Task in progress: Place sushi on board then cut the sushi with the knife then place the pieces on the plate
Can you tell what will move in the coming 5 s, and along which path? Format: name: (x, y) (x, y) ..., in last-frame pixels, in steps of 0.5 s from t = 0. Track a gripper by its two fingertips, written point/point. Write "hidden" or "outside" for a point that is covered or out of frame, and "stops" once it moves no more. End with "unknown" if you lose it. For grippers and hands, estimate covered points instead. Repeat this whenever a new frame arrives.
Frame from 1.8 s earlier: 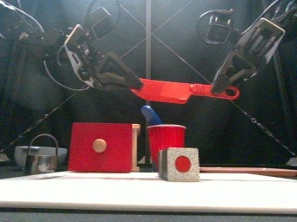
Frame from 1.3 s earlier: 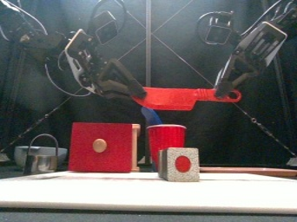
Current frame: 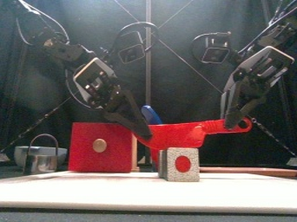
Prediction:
red plastic knife: (188, 133) (188, 135) (190, 143) (193, 155) (193, 145) (194, 123) (196, 122) (192, 126) (189, 131) (187, 131) (187, 134)
robot's left gripper: (137, 119)/(134, 117) (136, 122)/(132, 120) (135, 125)/(132, 123) (133, 137)/(129, 136) (136, 128)/(131, 126) (141, 102)/(137, 98) (139, 108)/(135, 103) (139, 108)/(134, 103) (137, 108)/(132, 103) (134, 108)/(129, 104) (134, 108)/(129, 104)
robot's right gripper: (230, 116)/(227, 119) (230, 117)/(226, 120) (234, 129)/(230, 131) (240, 143)/(235, 145) (236, 125)/(231, 128) (239, 100)/(234, 103) (240, 109)/(235, 112) (236, 109)/(230, 112) (233, 113)/(228, 115) (230, 113)/(225, 116) (231, 120)/(226, 123)

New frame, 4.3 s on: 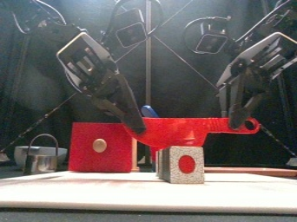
red plastic knife: (187, 130) (187, 132) (187, 138) (188, 148) (188, 155) (189, 148) (190, 129) (192, 115) (194, 124) (192, 126) (191, 128)
robot's left gripper: (136, 106)/(131, 102) (135, 108)/(130, 104) (133, 116)/(127, 113) (130, 128)/(124, 125) (128, 134)/(122, 132) (127, 139)/(121, 137) (134, 106)/(129, 102) (133, 97)/(127, 92) (132, 101)/(125, 95) (129, 105)/(122, 99) (128, 109)/(121, 103)
robot's right gripper: (230, 112)/(225, 114) (231, 120)/(226, 122) (231, 121)/(226, 124) (235, 126)/(230, 129) (237, 135)/(232, 138) (239, 136)/(234, 138) (237, 111)/(232, 115) (242, 94)/(236, 99) (247, 106)/(241, 111) (245, 104)/(240, 109) (241, 105)/(235, 109)

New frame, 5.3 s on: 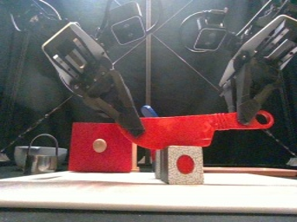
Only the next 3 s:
red plastic knife: (190, 129) (192, 142) (195, 154) (193, 161) (191, 117) (182, 103) (213, 95)
robot's left gripper: (128, 109)/(121, 104) (126, 121)/(118, 117) (123, 127)/(115, 123) (120, 135)/(112, 131) (131, 96)/(124, 89) (143, 83)/(135, 68) (148, 61)/(142, 38)
robot's right gripper: (241, 107)/(236, 111) (251, 127)/(245, 131) (253, 133)/(247, 137) (251, 139)/(245, 142) (243, 100)/(237, 104) (238, 92)/(232, 97) (270, 80)/(264, 87)

